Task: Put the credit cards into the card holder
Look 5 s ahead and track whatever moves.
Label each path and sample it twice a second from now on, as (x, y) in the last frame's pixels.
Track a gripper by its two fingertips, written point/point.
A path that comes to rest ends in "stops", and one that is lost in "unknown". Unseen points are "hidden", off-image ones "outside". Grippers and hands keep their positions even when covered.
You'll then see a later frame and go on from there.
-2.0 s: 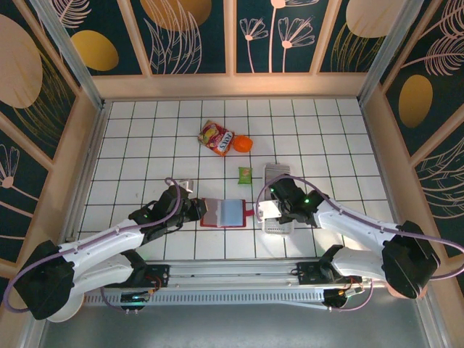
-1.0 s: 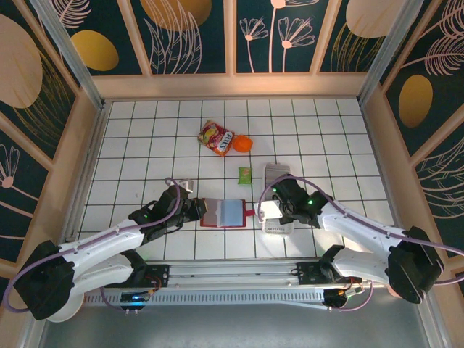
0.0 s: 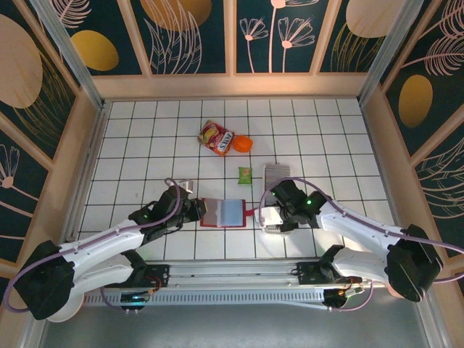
white tray of cards: (278, 199) (278, 199) (278, 199) (278, 199) (278, 199) (278, 199) (278, 196) (278, 190) stops
blue credit card: hidden hidden hidden hidden hidden hidden hidden hidden hidden (276, 196) (241, 199)
robot's right gripper: (276, 220)/(275, 214) (273, 218)/(273, 218) (274, 216)/(273, 208) (275, 217)/(271, 201) (276, 214)/(272, 193) (276, 210)/(273, 191) (278, 205)/(276, 193) (278, 200)/(278, 199) (277, 198)/(277, 198) (270, 185)/(270, 185) (246, 196)/(246, 196)

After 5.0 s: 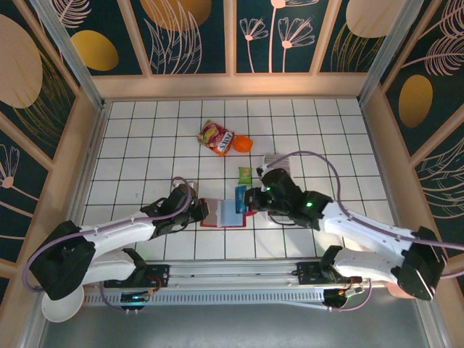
blue credit card: (241, 199) (230, 210) (228, 209) (227, 209) (225, 209) (227, 211) (225, 213) (224, 214) stops
robot's left gripper: (206, 209)/(206, 209) (203, 211)/(203, 211) (202, 214)/(202, 214) stops
robot's right gripper: (245, 196)/(245, 196) (231, 207)/(231, 207) (229, 206)/(229, 206) (228, 205)/(228, 205) (227, 205)/(227, 205) (229, 208)/(229, 208) (228, 210)/(228, 210) (227, 210)/(227, 210) stops

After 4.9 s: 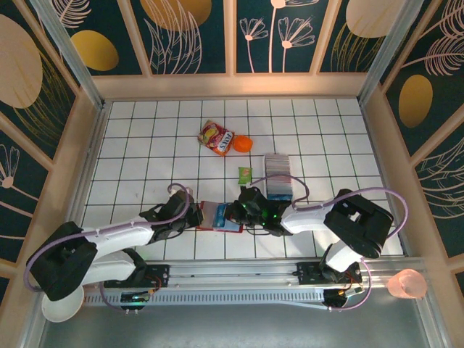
blue credit card: (222, 216) (221, 217) (220, 217) (214, 215) stops
robot's right gripper: (226, 213)/(226, 213) (226, 215)/(226, 215) (223, 214)/(223, 214) (220, 214)/(220, 214) (215, 211)/(216, 212) (215, 209)/(224, 211) (226, 207)/(234, 209) (232, 217)/(240, 218) (225, 216)/(234, 217) (215, 216)/(224, 217) (204, 214)/(212, 216)

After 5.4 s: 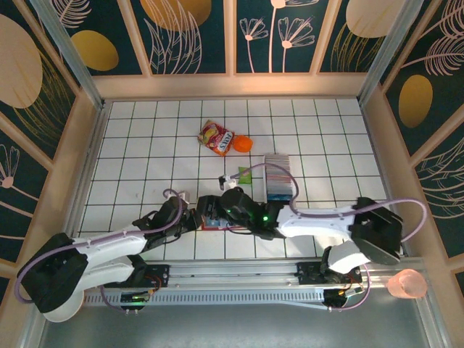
robot's left gripper: (200, 217)/(201, 217) (196, 213)/(199, 212) (195, 217)/(199, 215) (196, 218)/(199, 217) (197, 219)/(198, 219) (191, 216)/(193, 215) (179, 209)/(184, 207) (184, 209)/(194, 205) (193, 213)/(204, 210) stops
robot's right gripper: (199, 201)/(207, 202) (241, 183)/(250, 185) (230, 218)/(241, 219) (225, 221)/(235, 223) (212, 217)/(222, 219) (202, 214)/(212, 217) (192, 209)/(207, 212) (236, 162)/(256, 154) (282, 192)/(287, 165) (280, 196)/(280, 171) (278, 198)/(277, 173)

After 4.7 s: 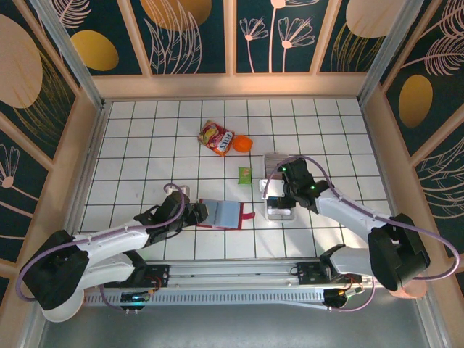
blue credit card: (279, 197) hidden hidden hidden hidden hidden (278, 192) (262, 198) (244, 206) (232, 210) (229, 212)
robot's left gripper: (193, 212)/(204, 210) (193, 212)/(205, 209) (195, 214)/(206, 211) (196, 214)/(205, 211) (196, 213)/(205, 211) (195, 212)/(204, 210) (194, 213)/(200, 212) (200, 217)/(204, 216) stops
robot's right gripper: (279, 197)/(279, 171) (277, 198)/(276, 173) (279, 193)/(277, 176) (280, 192)/(279, 185) (280, 190)/(279, 187) (281, 193)/(281, 192) (276, 181)/(276, 181) (259, 184)/(259, 184) (243, 204)/(243, 204) (234, 208)/(234, 208) (231, 210)/(231, 210)

